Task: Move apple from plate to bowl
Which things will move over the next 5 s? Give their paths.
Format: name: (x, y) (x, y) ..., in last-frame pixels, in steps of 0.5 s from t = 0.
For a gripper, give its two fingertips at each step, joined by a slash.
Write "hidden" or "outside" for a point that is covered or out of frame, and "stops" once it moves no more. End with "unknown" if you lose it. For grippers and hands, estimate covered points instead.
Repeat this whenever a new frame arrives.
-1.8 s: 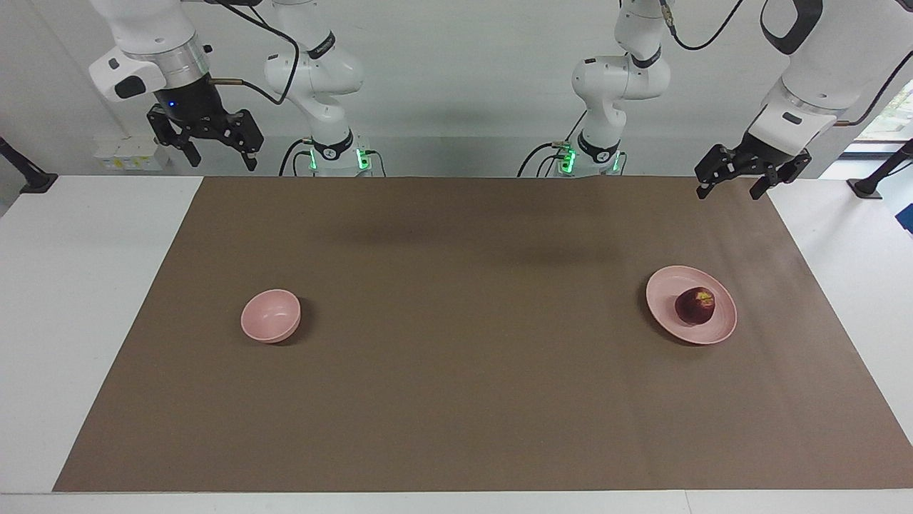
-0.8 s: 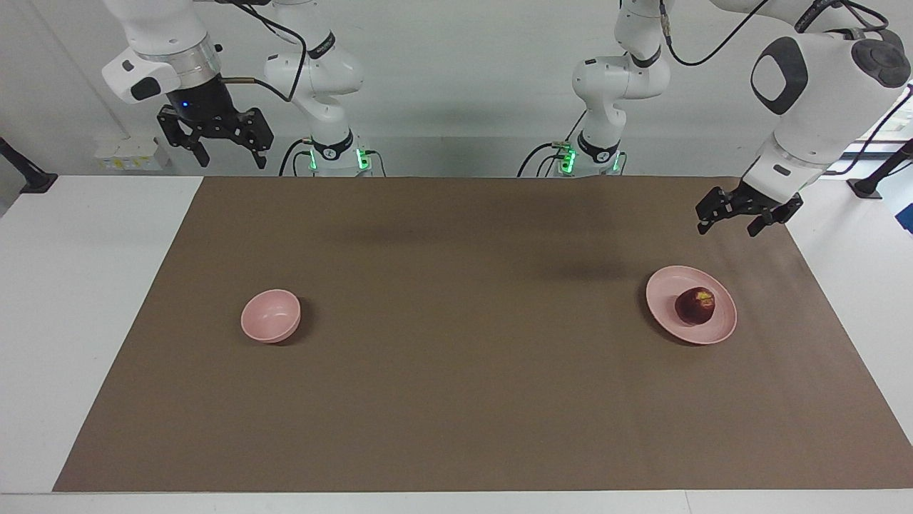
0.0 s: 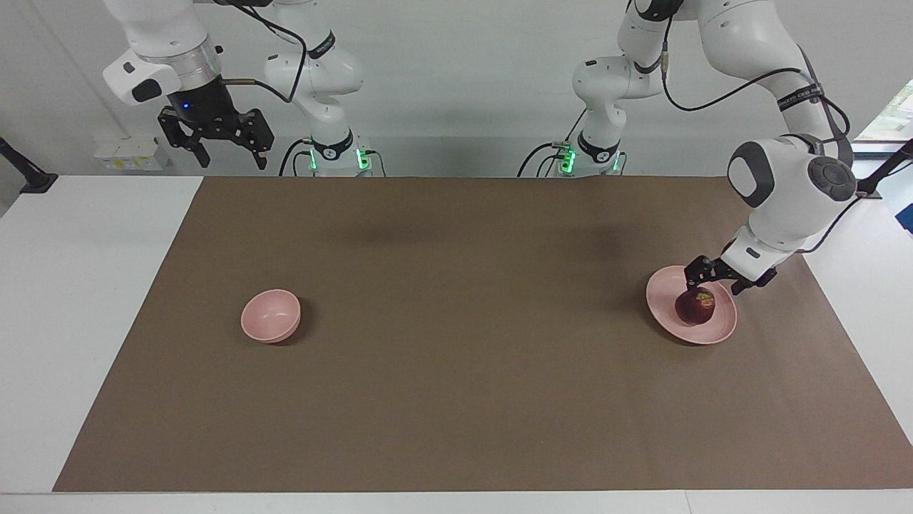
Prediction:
dark red apple: (695, 306) (695, 306) (695, 306) (699, 307) (707, 304) (722, 267) (709, 218) (660, 186) (603, 175) (548, 176) (519, 180)
robot's left gripper: (691, 289)/(733, 292) (680, 300)/(720, 303) (675, 304)/(713, 307) (680, 309)/(711, 312) (696, 302)/(728, 303) (712, 263)/(745, 260) (702, 208)/(734, 205) (646, 185)/(674, 188) (570, 171)/(594, 167) (531, 173)/(548, 165) (463, 191)/(471, 172)
robot's right gripper: (208, 163)/(260, 166) (208, 163)/(260, 166) (208, 163)/(261, 165) (208, 163)/(261, 165) (209, 163)/(261, 166) (213, 176)/(265, 178) (227, 203)/(277, 202) (272, 268)/(318, 257) (339, 292)/(373, 273) (383, 257)/(400, 229) (416, 219)/(421, 184)

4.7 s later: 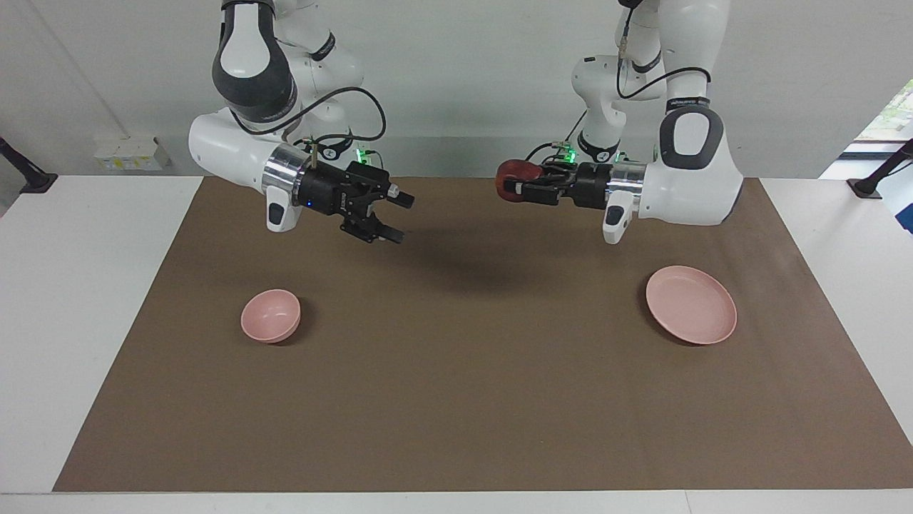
dark red apple: (519, 180) (500, 181) (452, 184) (417, 186) (409, 188) (387, 202) (345, 229) (302, 254) (246, 301) (265, 313) (267, 315)
robot's left gripper: (505, 184)/(518, 172) (435, 194)/(438, 172) (416, 196)/(416, 170) (406, 196)/(404, 169) (402, 200)/(400, 172) (393, 201)/(392, 174) (408, 204)/(405, 169) (430, 225)/(428, 195) (473, 251)/(481, 226) (527, 263)/(551, 250) (592, 259)/(629, 256)
robot's right gripper: (404, 236)/(413, 204) (414, 213)/(417, 178) (407, 212)/(409, 178) (409, 211)/(412, 185) (405, 213)/(409, 190) (389, 215)/(397, 194) (331, 247)/(346, 233) (259, 279)/(286, 271) (228, 314)/(260, 308) (249, 324)/(280, 318) (251, 327)/(281, 322)

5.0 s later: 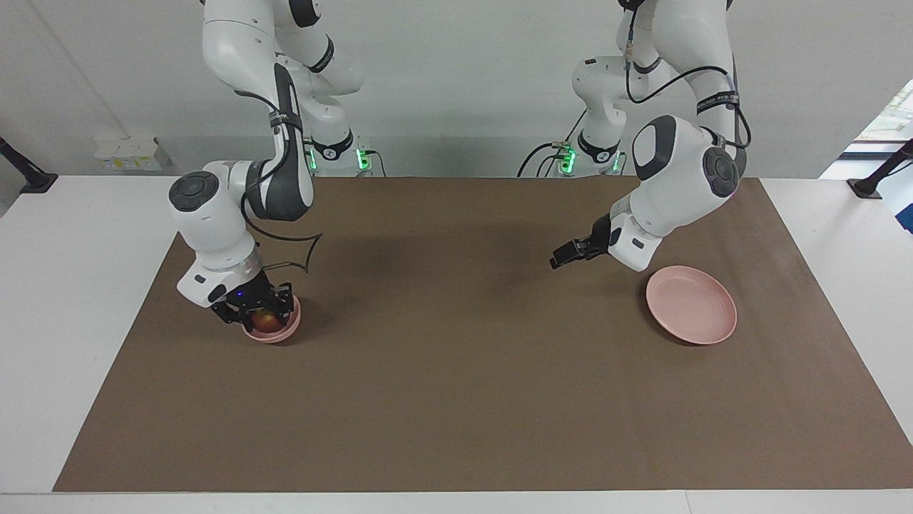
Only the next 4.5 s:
robot's left gripper: (596, 258)/(634, 255) (671, 241)/(718, 246) (696, 210)/(746, 216) (702, 198)/(753, 203) (705, 198)/(755, 203) (707, 193)/(758, 198) (714, 181)/(765, 186) stops
robot's right gripper: (251, 327)/(281, 322) (250, 329)/(281, 323) (240, 326)/(285, 320) (227, 265)/(276, 264) (194, 174)/(249, 174) (190, 126)/(245, 125) (195, 153)/(248, 153) (193, 161)/(247, 161) stops

